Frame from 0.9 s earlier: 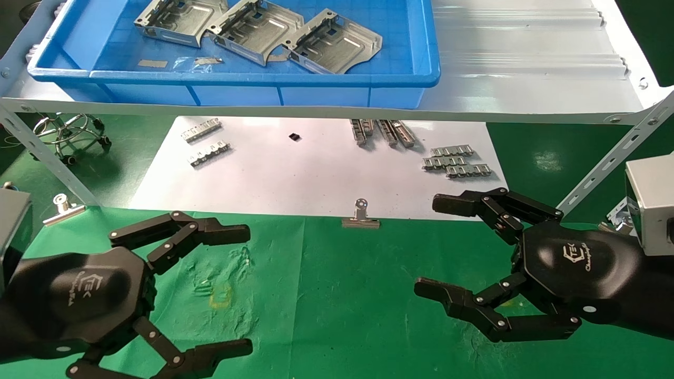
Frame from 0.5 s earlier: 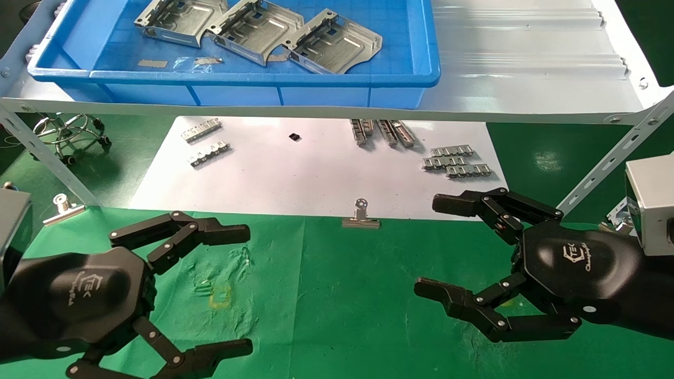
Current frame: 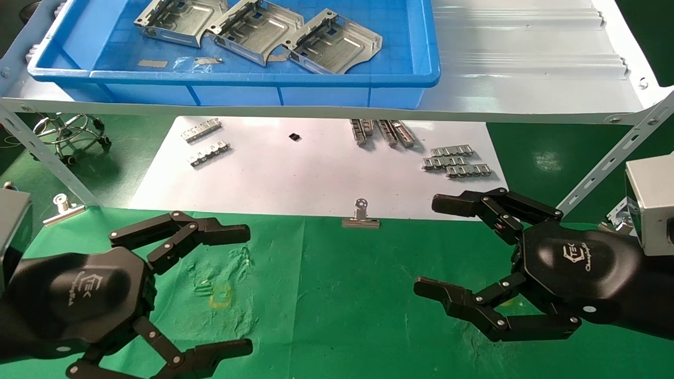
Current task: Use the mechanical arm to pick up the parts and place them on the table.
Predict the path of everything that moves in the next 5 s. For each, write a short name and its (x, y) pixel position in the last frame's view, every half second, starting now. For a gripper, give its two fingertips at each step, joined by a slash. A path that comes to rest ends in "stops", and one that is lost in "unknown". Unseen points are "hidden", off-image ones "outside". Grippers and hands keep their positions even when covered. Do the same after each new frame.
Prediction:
stamped silver metal bracket: (333, 41) (333, 41) (333, 41) (333, 41) (326, 40) (324, 40) (324, 40) (323, 39) (322, 39) (321, 32) (315, 13)
robot's left gripper: (228, 347)/(231, 255) (259, 256)/(247, 188) (291, 123)/(264, 79) (315, 53)/(282, 20) (309, 28)/outside (309, 20)/outside (307, 37)/(275, 4) (306, 40)/(274, 8) (306, 37)/(280, 11) (297, 25)/(285, 13) (290, 3)/outside
robot's right gripper: (390, 284)/(405, 204) (387, 277)/(400, 208) (381, 258)/(389, 219) (380, 243)/(383, 231) stops

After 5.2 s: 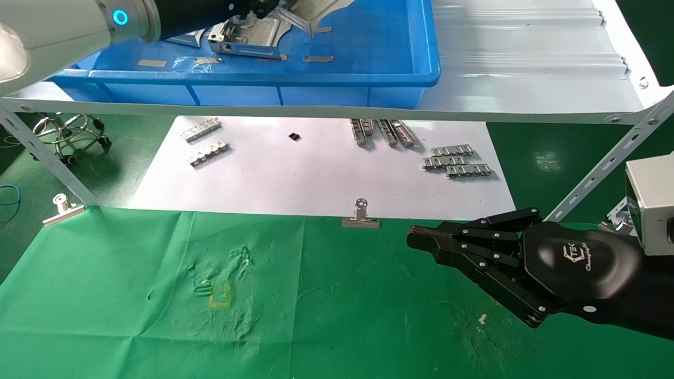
stamped silver metal bracket: (311, 3) (281, 29) (251, 55) (226, 141) (207, 286) (209, 313) (218, 309) (219, 302) stops
robot's left gripper: outside outside (230, 21)/(227, 11) (206, 112)/(204, 101) (202, 257)/(204, 248) (204, 293)/(206, 285) (213, 290)/(214, 283) (213, 285)/(214, 278) (212, 276)/(214, 262) (222, 274)/(224, 237) (234, 291)/(235, 234)

